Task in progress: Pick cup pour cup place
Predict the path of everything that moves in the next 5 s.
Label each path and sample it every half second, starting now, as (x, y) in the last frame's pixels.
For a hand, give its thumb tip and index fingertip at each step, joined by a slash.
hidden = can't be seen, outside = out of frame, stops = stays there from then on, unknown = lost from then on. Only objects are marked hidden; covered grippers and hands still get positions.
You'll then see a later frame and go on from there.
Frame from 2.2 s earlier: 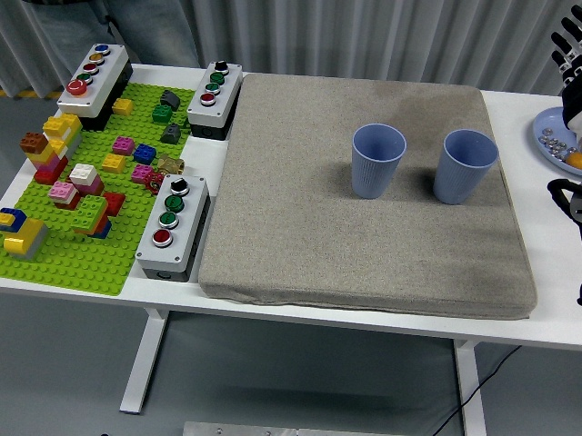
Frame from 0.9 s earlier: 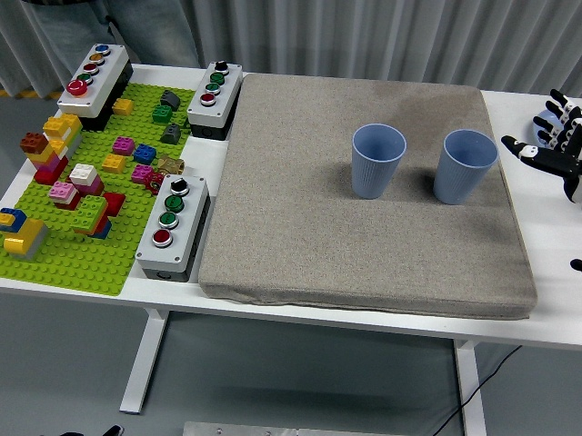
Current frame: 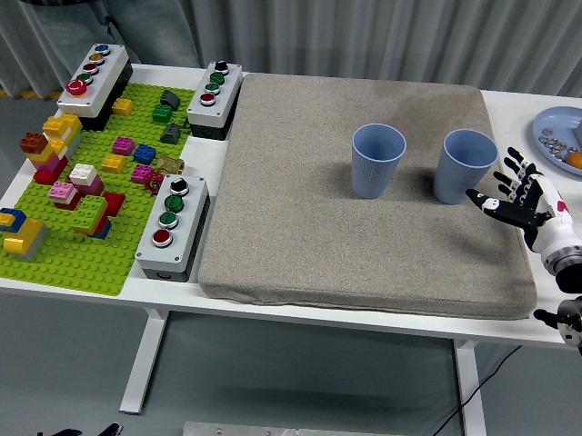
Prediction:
right robot hand: (468, 192)/(509, 150) (462, 192)/(502, 152) (458, 188)/(499, 150) (454, 182)/(495, 146) (450, 178)/(492, 144) (449, 177)/(491, 144) (446, 176)/(486, 146) (443, 176)/(480, 148) (439, 175)/(474, 147) (441, 172)/(477, 144) (442, 168)/(477, 136)

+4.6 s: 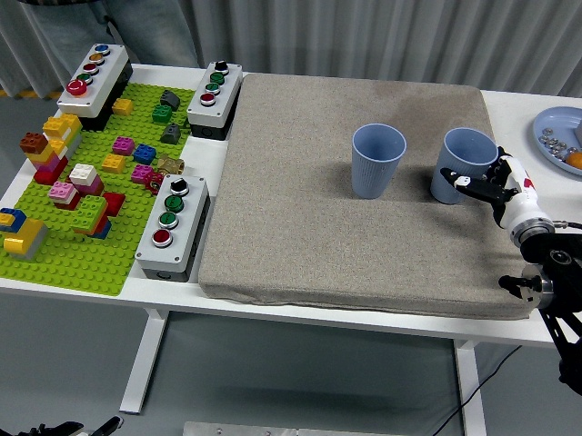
blue plastic cup: (464, 165) (464, 159) (462, 151) (454, 136) (447, 120) (441, 114) (431, 114) (424, 112) (423, 111) stops
right robot hand: (442, 171)/(477, 143) (442, 167)/(477, 135) (440, 165)/(473, 124) (435, 159)/(464, 107) (429, 147)/(455, 90) (425, 143)/(445, 82) (416, 143)/(428, 81) (411, 142)/(417, 79) (411, 141)/(411, 79) (413, 139)/(410, 77) (413, 138)/(408, 76)

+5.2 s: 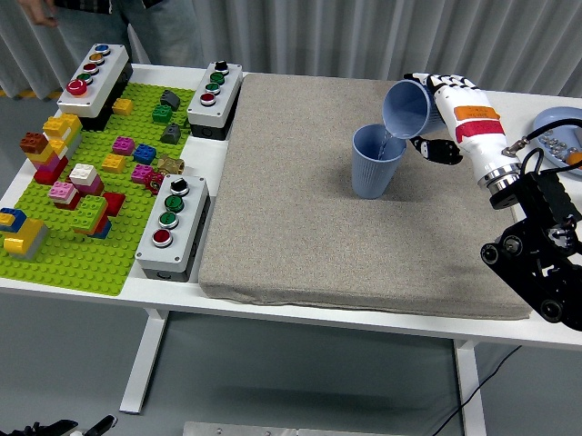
blue plastic cup: (421, 108) (416, 108) (414, 109) (416, 109) (417, 109) (418, 109) (416, 111) (418, 111) (426, 105) (449, 99) (462, 131)
white push-button box: hidden (142, 66) (122, 85) (134, 91) (138, 94) stops
right robot hand: (411, 138)/(406, 76) (409, 137)/(399, 75) (407, 139)/(395, 77) (411, 138)/(397, 77) (414, 137)/(396, 77) (418, 136)/(396, 78) (418, 138)/(393, 82) (420, 138)/(396, 82) (421, 132)/(409, 74) (431, 126)/(456, 69) (439, 139)/(473, 102)
human hand: (53, 13)/(45, 25) (124, 52)/(164, 90) (108, 75)/(146, 108) (121, 81)/(153, 107) (117, 41)/(139, 58) outside outside outside outside outside outside

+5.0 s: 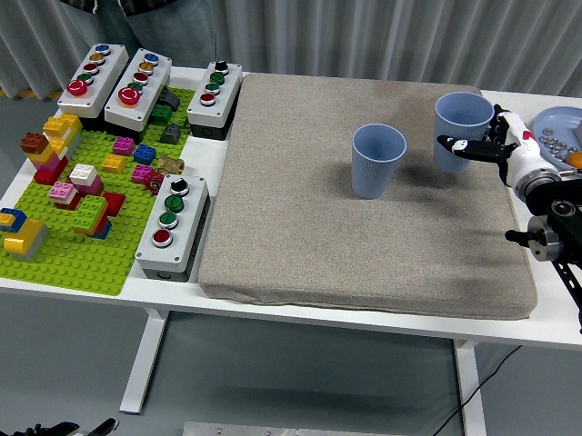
blue plastic cup: (462, 131) (459, 144) (455, 152) (453, 157) (452, 159) (451, 161) stops
right robot hand: (439, 139)/(473, 102) (437, 152)/(470, 120) (432, 159)/(466, 128) (430, 165)/(463, 134) (430, 167)/(463, 136) (428, 170)/(462, 138) (427, 176)/(462, 142) (424, 181)/(462, 145) (425, 183)/(467, 145) (452, 189)/(487, 140) (509, 71)/(529, 62)

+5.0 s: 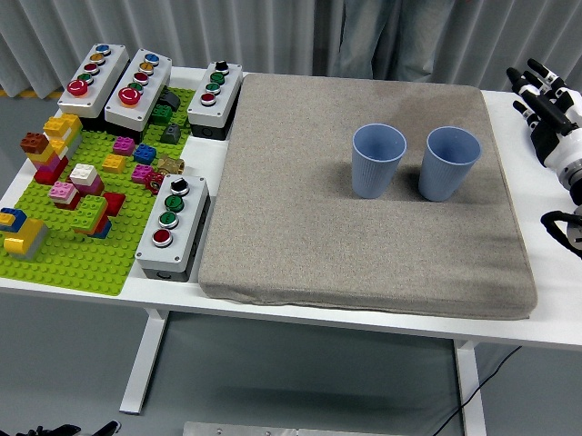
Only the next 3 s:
right robot hand: (509, 71)/(529, 62) (546, 53)/(525, 67) (548, 53)/(531, 66) (565, 46)/(555, 57) (575, 42)/(566, 52) (577, 39)/(568, 49) (577, 37)/(567, 48)

